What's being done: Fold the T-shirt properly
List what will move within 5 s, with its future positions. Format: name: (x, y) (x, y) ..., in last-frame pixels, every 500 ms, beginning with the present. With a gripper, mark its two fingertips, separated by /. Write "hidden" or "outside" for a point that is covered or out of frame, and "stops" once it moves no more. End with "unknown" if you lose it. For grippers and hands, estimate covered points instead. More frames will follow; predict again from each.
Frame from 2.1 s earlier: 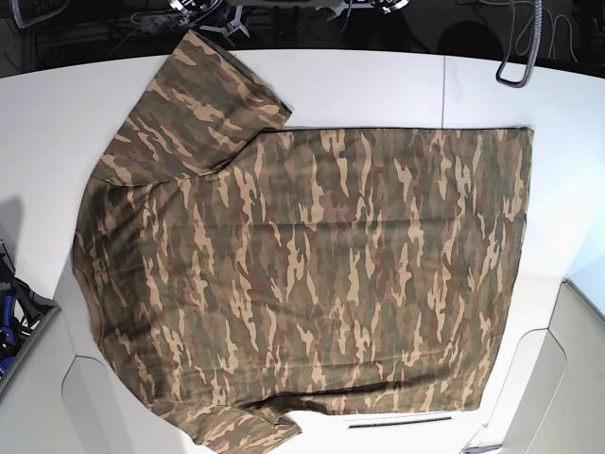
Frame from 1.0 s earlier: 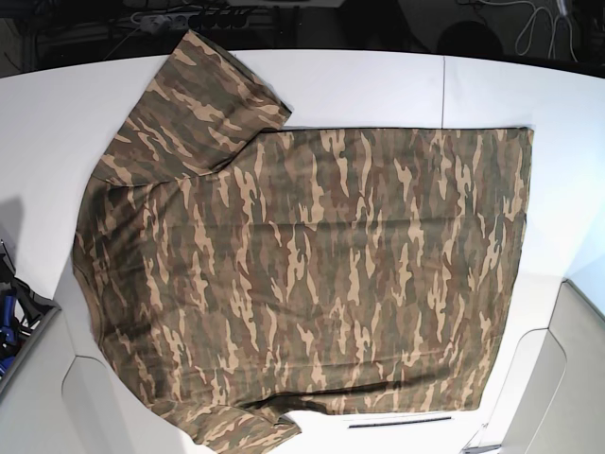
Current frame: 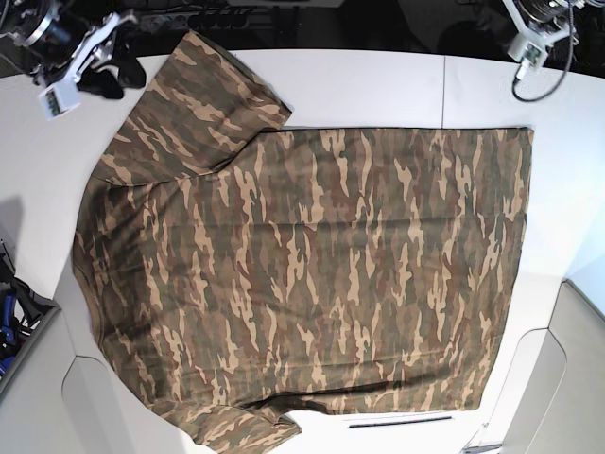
camouflage T-shirt: (288, 259) (288, 259) (288, 259) (288, 260) (288, 260) (288, 264) (288, 273) (289, 298) (292, 308) stops
robot's left gripper: (492, 43)/(470, 28) (534, 106)/(498, 91) (565, 146)/(535, 145) (536, 155)/(508, 155) (500, 151)/(499, 150) (515, 160)/(514, 159) (535, 197)/(534, 197) (526, 237)/(524, 236) (520, 269)/(518, 269) (532, 263)/(515, 267) (551, 244)/(532, 252)
robot's right gripper: (138, 78)/(118, 88) (141, 92)/(113, 92) (189, 107)/(162, 105) (200, 106)/(173, 105) (191, 101)/(191, 101) (168, 88)/(167, 87) (141, 163)/(141, 163) (137, 264)/(137, 264) (160, 321)/(159, 321) (161, 312)/(136, 305) (76, 264)/(55, 252)

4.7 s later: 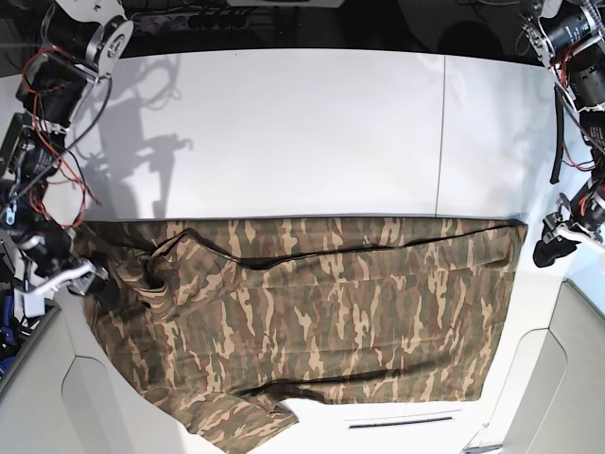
camouflage T-shirt: (292, 310) (292, 310) (290, 310) (289, 294) (287, 277) (285, 257) (279, 226) (278, 214) stops
robot's left gripper: (551, 261)/(536, 267) (544, 237)/(523, 246) (504, 240)/(480, 244) (484, 245)/(482, 245) (482, 239)/(480, 238) (501, 200)/(499, 199) (488, 148)/(486, 147) (485, 132)/(483, 131) (501, 137)/(484, 131) (564, 180)/(539, 176) (572, 237)/(546, 234)
robot's right gripper: (113, 303)/(90, 294) (79, 249)/(59, 235) (117, 250)/(101, 236) (128, 270)/(127, 269) (124, 243)/(123, 242) (108, 189)/(107, 189) (99, 143)/(98, 143) (100, 130)/(99, 130) (101, 133)/(82, 129) (42, 208)/(22, 202) (53, 291)/(32, 284)

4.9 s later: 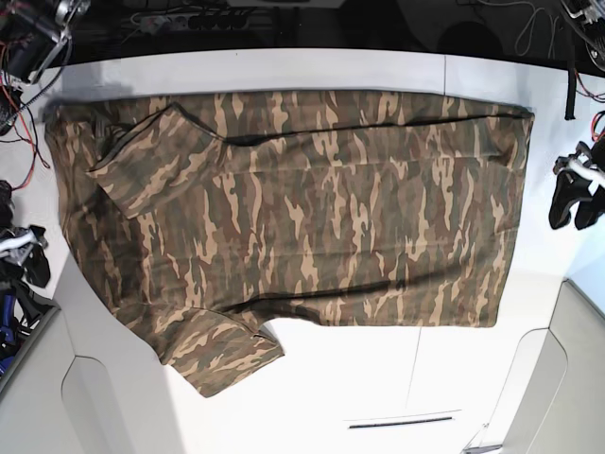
camouflage T-shirt: (282, 213) (282, 213) (282, 213) (282, 213) (282, 213) (282, 213) (282, 212) (281, 200) (279, 181) (278, 176) (280, 175)
robot's left gripper: (575, 226)/(549, 223) (551, 282)/(527, 284) (514, 280)/(491, 284) (489, 284)/(466, 288) (493, 289)/(470, 295) (481, 295)/(479, 295) (479, 305)/(478, 305) (490, 281)/(489, 281) (510, 239)/(509, 238) (500, 217)/(499, 217) (500, 218)/(498, 218)
robot's right gripper: (41, 280)/(20, 274) (82, 319)/(63, 310) (84, 293)/(64, 282) (93, 291)/(74, 281) (123, 294)/(109, 288) (126, 290)/(125, 290) (114, 303)/(112, 303) (86, 273)/(85, 273) (77, 226)/(76, 226) (81, 238)/(59, 234) (115, 279)/(94, 272)

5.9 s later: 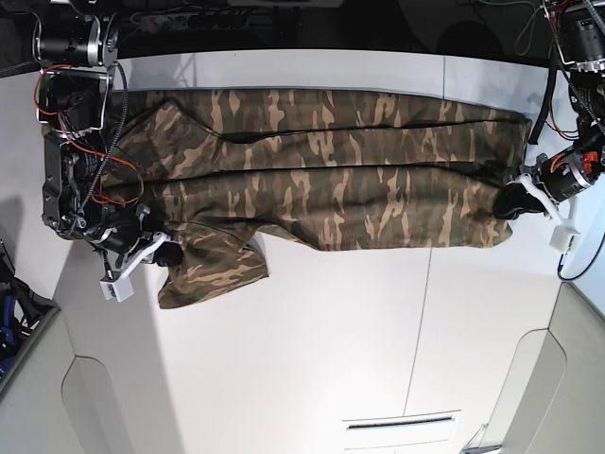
camouflage T-shirt: (285, 173) (284, 159) (283, 150) (282, 149) (282, 149) (282, 149) (282, 149) (281, 149) (281, 150) (280, 150) (270, 153)
robot's left gripper: (497, 218)/(495, 217) (520, 208)/(518, 207) (512, 176)/(511, 175) (524, 178)/(507, 169) (570, 174)/(545, 169) (538, 155)/(509, 150) (551, 160)/(519, 154) (548, 150)/(518, 146) (512, 150)/(483, 144) (500, 158)/(497, 157) (521, 189)/(519, 189)
robot's right gripper: (177, 260)/(176, 260) (126, 234)/(125, 234) (112, 181)/(111, 181) (114, 166)/(97, 166) (76, 199)/(75, 199) (137, 171)/(137, 171) (140, 171)/(140, 171) (140, 171)/(140, 171) (143, 169)/(143, 169) (144, 178)/(144, 178) (103, 196)/(100, 195)

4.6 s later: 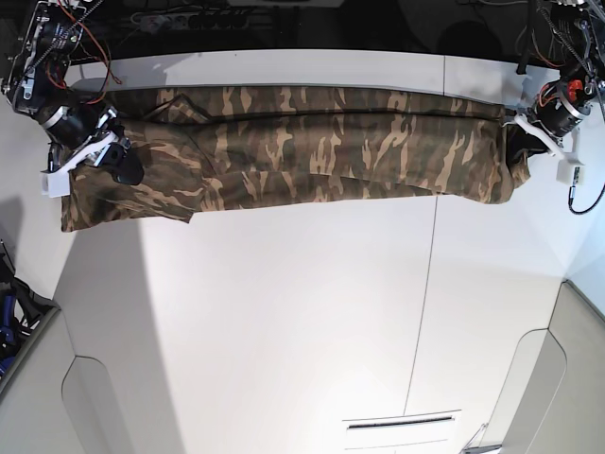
camouflage T-shirt: (280, 150) (268, 153) (255, 156) (244, 155) (244, 155) (244, 154) (244, 154) (197, 179) (234, 192) (274, 184) (277, 183)
robot's left gripper: (506, 163)/(503, 163) (530, 200)/(527, 199) (416, 196)/(413, 193) (344, 193)/(340, 191) (318, 188)/(295, 166) (299, 174)/(276, 151) (324, 188)/(300, 166) (394, 176)/(369, 162) (346, 138)/(323, 124) (345, 148)/(322, 135) (372, 160)/(350, 149)
robot's right gripper: (135, 183)/(135, 183) (105, 196)/(99, 194) (104, 193)/(98, 192) (108, 187)/(90, 183) (90, 187)/(66, 181) (113, 174)/(92, 167) (120, 169)/(118, 169) (61, 240)/(59, 239) (183, 258)/(181, 258) (331, 179)/(313, 194) (392, 150)/(372, 174)

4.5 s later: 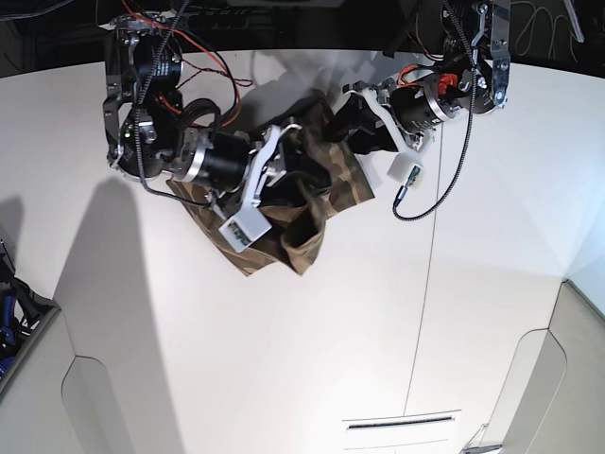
camouflage T-shirt: (274, 184) (277, 183) (280, 182) (280, 182) (280, 182) (280, 182) (285, 177) (296, 165) (301, 161) (306, 156) (306, 156)
robot's left gripper: (345, 149)/(322, 135) (369, 159)/(346, 148) (372, 149)/(354, 139) (366, 153)/(347, 143) (367, 151)/(348, 141) (388, 153)/(368, 144) (425, 161)/(405, 155) (427, 161)/(407, 155) (441, 143)/(421, 136) (439, 109)/(419, 103) (434, 108)/(414, 102)
robot's right gripper: (322, 187)/(308, 198) (391, 148)/(372, 172) (258, 281)/(258, 281) (253, 241)/(253, 241) (326, 178)/(311, 197) (309, 141)/(297, 168) (321, 147)/(320, 148) (353, 142)/(353, 143) (373, 130)/(361, 162) (335, 212)/(324, 226) (335, 139)/(326, 153)

